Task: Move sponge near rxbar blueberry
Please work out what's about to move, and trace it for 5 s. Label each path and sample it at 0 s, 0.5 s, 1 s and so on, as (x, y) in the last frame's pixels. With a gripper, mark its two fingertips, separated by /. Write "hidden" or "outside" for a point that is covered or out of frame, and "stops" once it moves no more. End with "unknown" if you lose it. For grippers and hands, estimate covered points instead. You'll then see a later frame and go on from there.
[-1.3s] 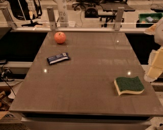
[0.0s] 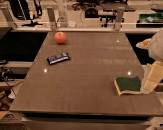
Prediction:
green and yellow sponge: (129, 86) (129, 86) (129, 86) (129, 86) (129, 86) (127, 82) (122, 75) (113, 66) (102, 60) (91, 58) (80, 59)
robot gripper: (137, 45)/(144, 92) (131, 54)/(140, 98) (128, 59)/(139, 102) (127, 64)/(137, 101) (127, 74)/(132, 94) (126, 73)/(130, 87) (121, 66)/(124, 79) (112, 58)/(114, 70) (102, 53)/(103, 64) (91, 51)/(92, 61) (81, 52)/(81, 63)

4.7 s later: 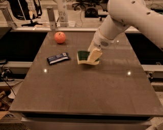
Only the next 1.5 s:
green and yellow sponge: (88, 58) (78, 58) (75, 56) (75, 55)
robot gripper: (88, 51)/(89, 61) (78, 51)/(78, 62) (76, 50)/(75, 61) (75, 49)/(74, 59)

